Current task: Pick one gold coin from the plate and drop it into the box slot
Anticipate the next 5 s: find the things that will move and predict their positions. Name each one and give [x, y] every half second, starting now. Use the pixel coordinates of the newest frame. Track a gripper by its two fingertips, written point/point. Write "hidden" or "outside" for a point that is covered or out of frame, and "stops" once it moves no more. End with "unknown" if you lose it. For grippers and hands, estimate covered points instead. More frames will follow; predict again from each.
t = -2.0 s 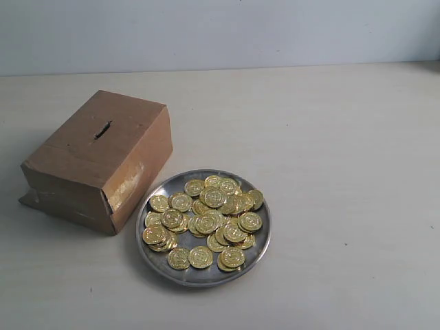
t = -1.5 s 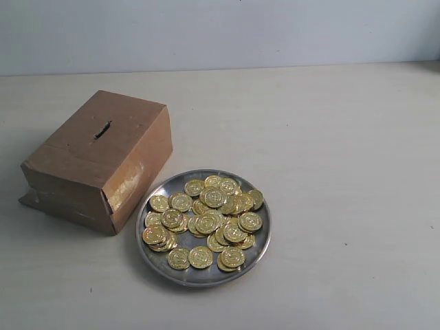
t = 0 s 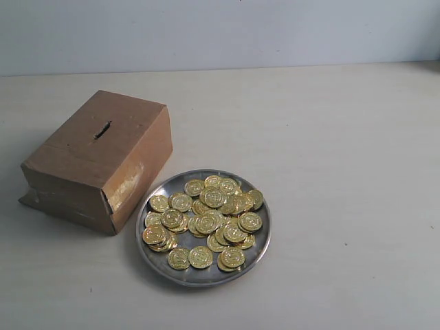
robot's right gripper: outside outside [418, 74]/[418, 74] [211, 154]/[211, 153] [217, 209]/[219, 203] [218, 251]/[220, 220] [196, 266]/[196, 231] [197, 271]/[197, 236] [192, 257]/[194, 224] [194, 262]/[196, 228] [199, 270]/[200, 236]

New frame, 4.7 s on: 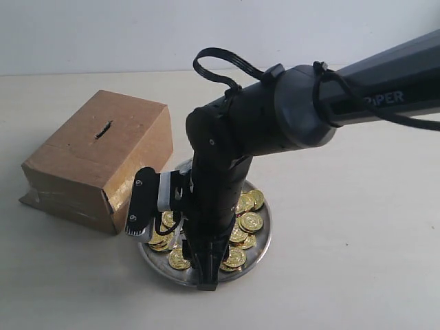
round metal plate of coins: [203, 228] [203, 228] [204, 227] [205, 227] [206, 227] [210, 231] stops
robot's right gripper: [198, 268]/[200, 234] [199, 271]/[201, 238] [195, 273]/[197, 239] [196, 272]/[198, 238] [197, 275]/[199, 241] [195, 276]/[201, 242] [194, 276]/[202, 248] [197, 275]/[205, 250] [195, 253]/[203, 226] [195, 235]/[203, 208] [196, 236]/[204, 208]

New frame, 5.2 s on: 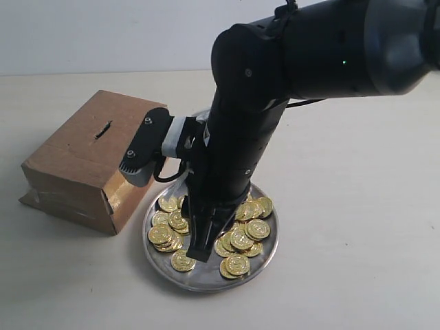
robot's left gripper: outside outside outside [33, 152]/[34, 152] [65, 140]/[66, 140] [113, 179]/[124, 156] [149, 180]/[158, 153] [168, 174]/[177, 147] [168, 175]/[177, 149] [168, 176]/[176, 152] [170, 169]/[174, 159]
robot's right gripper: [196, 236]/[204, 209] [200, 238]/[206, 210] [175, 198]/[183, 170] [178, 191]/[185, 164] [178, 191]/[185, 164] [175, 190]/[182, 162] [172, 188]/[180, 160] [169, 187]/[177, 159] [165, 184]/[174, 157] [160, 181]/[170, 153] [158, 181]/[167, 154]

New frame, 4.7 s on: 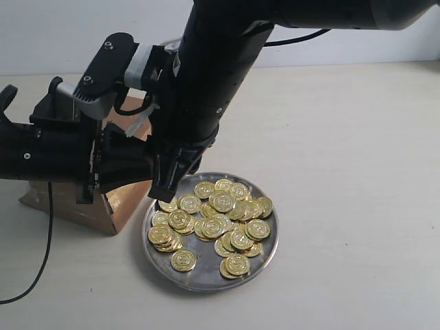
gold coin: hidden hidden hidden hidden hidden [59, 109] [84, 112] [97, 124] hidden hidden hidden
robot's left gripper: [170, 171]/[174, 158] [170, 169]/[174, 160] [172, 165]/[172, 164] [169, 164]/[169, 163] [136, 133]/[136, 133] [66, 104]/[67, 104] [94, 102]/[95, 102] [108, 124]/[109, 124] [100, 123]/[117, 128] [94, 84]/[116, 90] outside
robot's right gripper: [159, 180]/[168, 153] [158, 181]/[167, 154] [157, 183]/[167, 152] [173, 168]/[192, 121] [228, 129]/[228, 129] [278, 195]/[278, 195] [359, 177]/[359, 177] [373, 162]/[373, 162] stops

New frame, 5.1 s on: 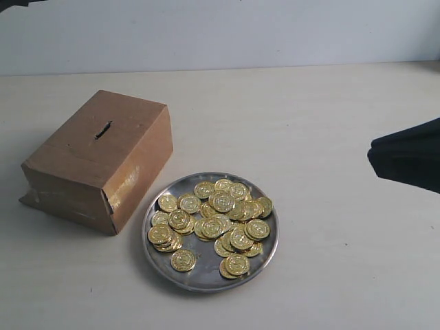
robot's right gripper: [372, 163]/[372, 163] outside outside outside outside outside outside outside outside outside outside

